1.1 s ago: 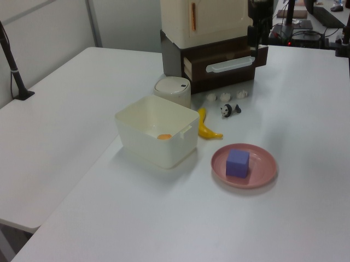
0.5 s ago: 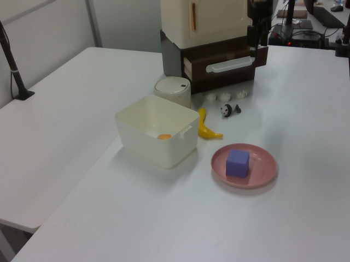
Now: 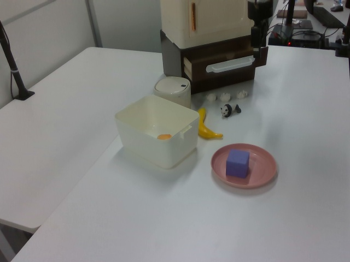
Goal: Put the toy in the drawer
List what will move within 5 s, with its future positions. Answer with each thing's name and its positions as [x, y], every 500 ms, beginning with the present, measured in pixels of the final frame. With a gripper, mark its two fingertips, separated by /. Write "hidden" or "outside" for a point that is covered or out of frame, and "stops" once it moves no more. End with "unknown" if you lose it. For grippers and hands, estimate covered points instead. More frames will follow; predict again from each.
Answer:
toy panda: [231, 110] [231, 110] [231, 110] [231, 110] [231, 110] [231, 110] [231, 110] [231, 109] [231, 106] [231, 70] [237, 43]
gripper: [263, 47]/[257, 57] [261, 49]/[261, 58] [260, 50]/[261, 59] [257, 50]/[259, 60] [249, 64]/[253, 75] [236, 85]/[241, 97] [231, 97]/[236, 109] [231, 105]/[234, 113] [231, 105]/[234, 111] [233, 68]/[236, 73] [239, 40]/[240, 45]

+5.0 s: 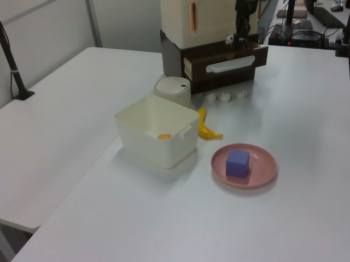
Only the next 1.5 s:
toy panda: [237, 41] [230, 49] [229, 55] [229, 56]
gripper: [238, 39]/[239, 45] [231, 46]/[231, 54] [233, 36]/[227, 47] [256, 31]/[245, 38]

